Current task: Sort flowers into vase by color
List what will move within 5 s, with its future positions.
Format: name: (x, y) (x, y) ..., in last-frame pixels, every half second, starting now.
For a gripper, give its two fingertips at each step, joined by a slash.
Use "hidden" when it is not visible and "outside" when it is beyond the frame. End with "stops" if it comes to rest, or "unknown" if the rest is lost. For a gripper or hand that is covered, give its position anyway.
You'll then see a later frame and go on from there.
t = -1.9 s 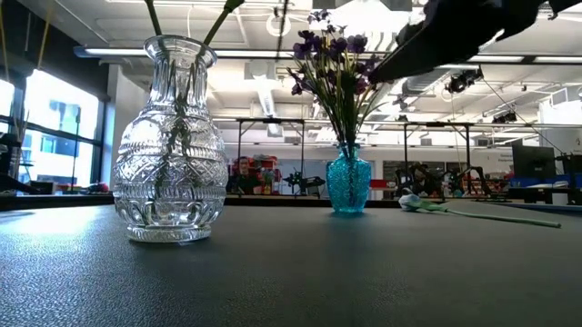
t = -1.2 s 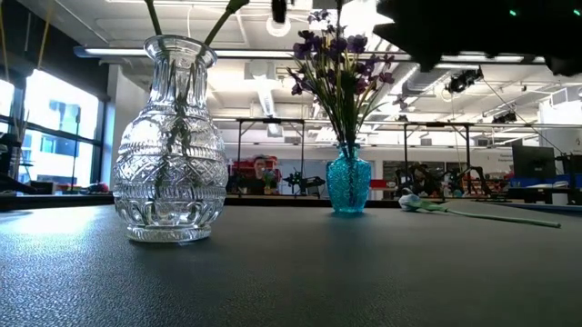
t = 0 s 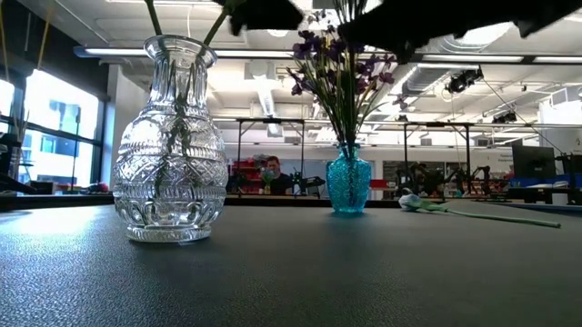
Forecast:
purple flower bunch: (350, 41) (357, 50) (355, 73) (354, 82) (353, 92) (352, 100) (350, 101) stops
left gripper: (302, 16)/(296, 25) (206, 42)/(200, 45) (177, 74)/(171, 78) stops
right gripper: (337, 31)/(342, 27) (351, 46)/(355, 42) (344, 81)/(347, 75) (344, 94)/(347, 89) (344, 108)/(347, 102) (345, 117)/(348, 110) (351, 106)/(351, 98) (357, 95)/(355, 86) (356, 98)/(353, 87) (356, 89)/(352, 80) (383, 45)/(379, 34)

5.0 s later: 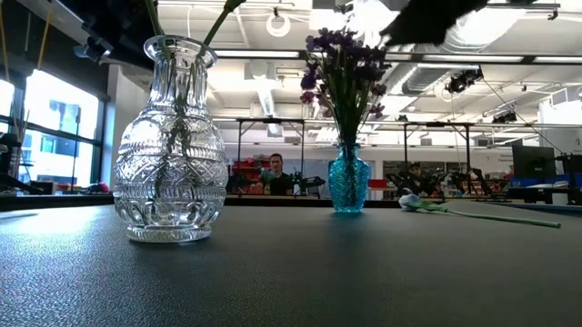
left gripper: (177, 74)/(171, 78) (177, 73)/(171, 77) (200, 76)/(194, 79) (255, 83)/(250, 86) (310, 91)/(306, 94) (344, 96)/(341, 98) (346, 96)/(342, 99) (345, 89)/(340, 94) (344, 83)/(337, 88) (307, 97)/(295, 102) (245, 124)/(225, 128)
right gripper: (383, 45)/(379, 34) (364, 53)/(358, 46) (378, 86)/(374, 80) (387, 92)/(382, 86) (395, 98)/(390, 92) (400, 101)/(394, 95) (398, 99)/(392, 93) (398, 98)/(389, 91) (397, 97)/(387, 90) (405, 121)/(395, 113) (418, 160)/(412, 153)

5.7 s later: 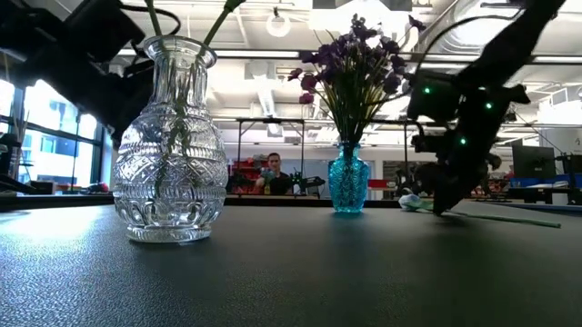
pale blue tulip: (473, 213) (468, 213) (455, 190) (437, 151) (437, 105) (480, 40) (417, 34) (372, 20) (360, 16) (338, 20) (334, 25)
right gripper: (437, 215)/(435, 209) (429, 205)/(447, 200) (424, 181)/(445, 179) (421, 149)/(434, 149) (419, 124)/(425, 125) outside outside outside outside outside outside

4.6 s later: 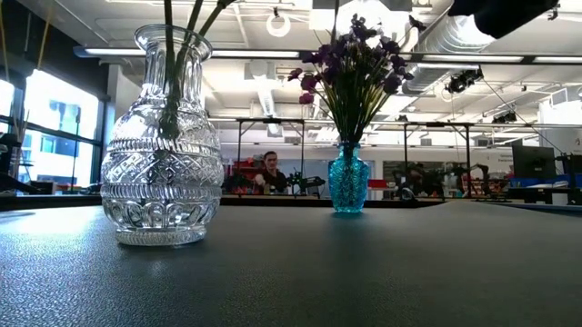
pale blue tulip: (336, 20) (334, 26) (315, 28) hidden hidden hidden (184, 23) (176, 53) (174, 73) (178, 82) (177, 82)

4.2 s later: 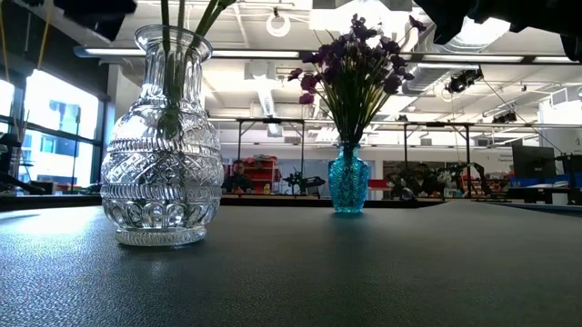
clear cut-glass vase: (164, 138) (164, 138) (164, 138) (162, 137) (157, 130) (173, 138) (178, 149) (168, 163) (155, 176) (152, 175) (142, 174)
pale blue tulip: (179, 82) (178, 82) (176, 82) (174, 82) (173, 82) (179, 72) (167, 78) (151, 98) (143, 116) (139, 116) (129, 114)
pink tulip: (184, 77) (184, 77) (184, 77) (183, 77) (182, 73) (199, 69) (199, 78) (188, 99) (178, 120) (172, 118) (163, 117)
white tulip: (170, 77) (170, 77) (170, 77) (170, 77) (170, 73) (186, 68) (190, 74) (182, 95) (174, 114) (168, 112) (159, 112)
left gripper: outside outside outside (177, 61)/(212, 94) (188, 58)/(210, 82) (200, 90)/(203, 95) (197, 118)/(192, 116) (185, 137)/(180, 135) (173, 154)/(168, 146) (168, 167)/(161, 137) (155, 173)/(154, 143)

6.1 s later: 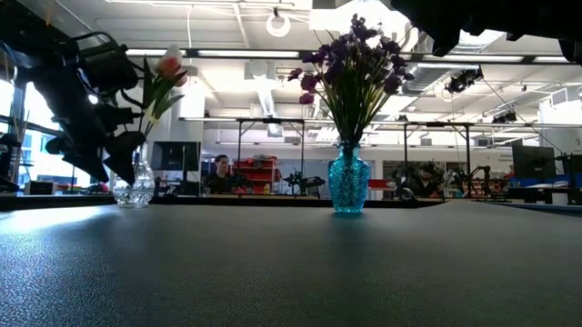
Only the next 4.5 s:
left gripper: (107, 181)/(133, 183) (144, 161)/(167, 149) (182, 137)/(193, 122) (201, 132)/(209, 114) (208, 114)/(215, 97) (183, 92)/(173, 68) (171, 102)/(158, 82) (166, 96)/(156, 81) (160, 90)/(153, 81) (155, 84)/(150, 81)
right gripper: outside (437, 84)/(452, 50) (421, 129)/(430, 115) (475, 116)/(452, 87) (498, 107)/(491, 78) (499, 99)/(493, 67) stops

